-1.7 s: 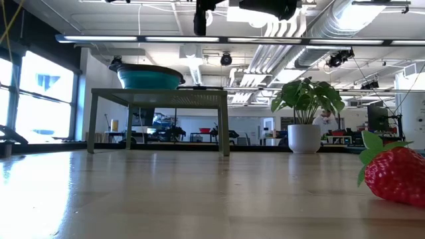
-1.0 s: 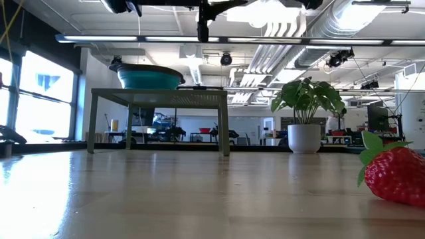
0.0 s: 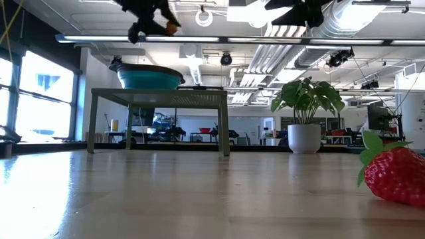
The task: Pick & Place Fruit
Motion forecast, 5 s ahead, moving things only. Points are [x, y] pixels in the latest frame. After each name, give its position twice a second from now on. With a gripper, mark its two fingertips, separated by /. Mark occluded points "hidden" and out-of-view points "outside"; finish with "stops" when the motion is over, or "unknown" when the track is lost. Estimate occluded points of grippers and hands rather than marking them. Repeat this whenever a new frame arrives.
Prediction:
small orange fruit: [171, 27] [159, 42] [147, 58] hidden hidden hidden hidden hidden hidden hidden hidden
robot's left gripper: [177, 33]/[183, 25] [145, 58]/[153, 54] [139, 65]/[147, 62] [141, 71]/[154, 66] [146, 49]/[159, 43] [171, 35]/[176, 30] outside outside outside outside outside
robot's right gripper: [266, 9]/[273, 23] [266, 17]/[275, 29] [266, 18]/[276, 30] [266, 18]/[276, 30] [266, 19]/[276, 31] [265, 13]/[275, 24] [264, 10]/[273, 26] outside/[266, 17] outside/[266, 6] outside outside/[274, 4]

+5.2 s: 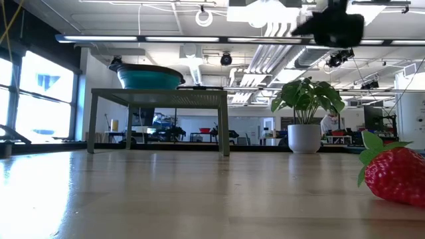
robot's right gripper: outside/[287, 31] [348, 48]/[353, 106] [345, 94]/[351, 150] [336, 105]/[342, 146] [342, 112]/[346, 147] [355, 132]/[356, 163] [380, 147]/[378, 167] [378, 141]/[376, 164] [349, 117]/[349, 145] [352, 101]/[351, 131] [392, 71]/[386, 96]

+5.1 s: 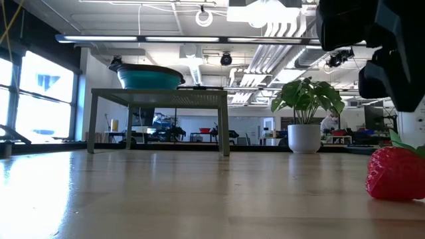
red strawberry with green leaves: [398, 171] [398, 171] [398, 171] [398, 171] [396, 172] [400, 170] [405, 165] [321, 96] [242, 37] [221, 32] [208, 14]
robot's left gripper: outside outside outside outside outside outside outside outside outside outside [175, 0]/outside
robot's right gripper: [405, 81]/[396, 105] [405, 104]/[397, 128] [401, 116]/[394, 139] outside/[423, 167] [413, 138]/[403, 159] [421, 147]/[418, 152] outside [331, 86]/[331, 86] [264, 37]/[264, 37] [235, 34]/[235, 34] [222, 18]/[222, 18]

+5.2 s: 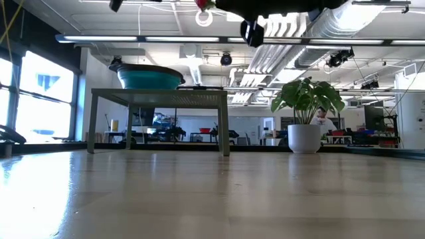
red strawberry with green leaves: [205, 3] [193, 1] [186, 1] [179, 1] [175, 1] [175, 1] [174, 0] stops
robot's left gripper: outside [139, 3]/[139, 3] [136, 5]/[136, 5] [140, 8]/[140, 7] [153, 11]/outside [165, 13]/outside [176, 8]/outside [177, 3]/outside [178, 1]/outside stops
robot's right gripper: [217, 5]/[217, 5] [205, 2]/[205, 2] [187, 0]/[187, 0] [187, 2]/[187, 2] [187, 2]/[187, 2] [187, 2]/[187, 2] outside [186, 2]/[186, 2] [186, 3]/[186, 3] [186, 3]/[186, 3] outside/[186, 2]

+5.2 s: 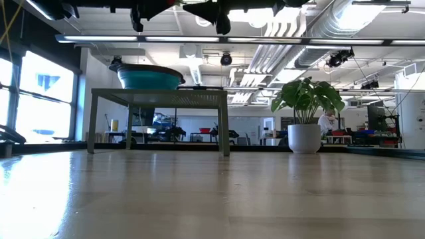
red strawberry with green leaves: [172, 0] [155, 1] [144, 35] [142, 48] [143, 59] [144, 64] hidden hidden hidden hidden hidden
robot's left gripper: outside outside [149, 33]/[154, 27] [140, 51]/[147, 48] [144, 67]/[151, 62] [145, 68]/[152, 63] [150, 50]/[159, 43] [159, 38]/[161, 35] [160, 36]/[161, 36] [160, 36]/[161, 36] [169, 16]/[169, 15]
robot's right gripper: outside/[186, 5] [193, 11]/[203, 32] [195, 19]/[206, 40] [196, 23]/[208, 42] [196, 23]/[208, 42] [196, 23]/[208, 42] [196, 22]/[207, 42] [196, 20]/[203, 36] [198, 23]/[199, 26] [200, 27]/[200, 27] [195, 12]/[195, 12]

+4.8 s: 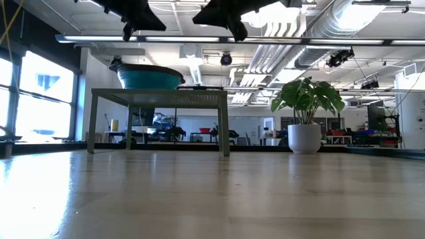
robot's left gripper: [165, 29]/[166, 29] outside outside outside outside outside outside [82, 2]/[82, 2] [81, 29]/[81, 29] [82, 47]/[82, 47] [82, 49]/[82, 49]
robot's right gripper: [197, 21]/[197, 21] outside outside outside outside outside outside outside outside outside outside

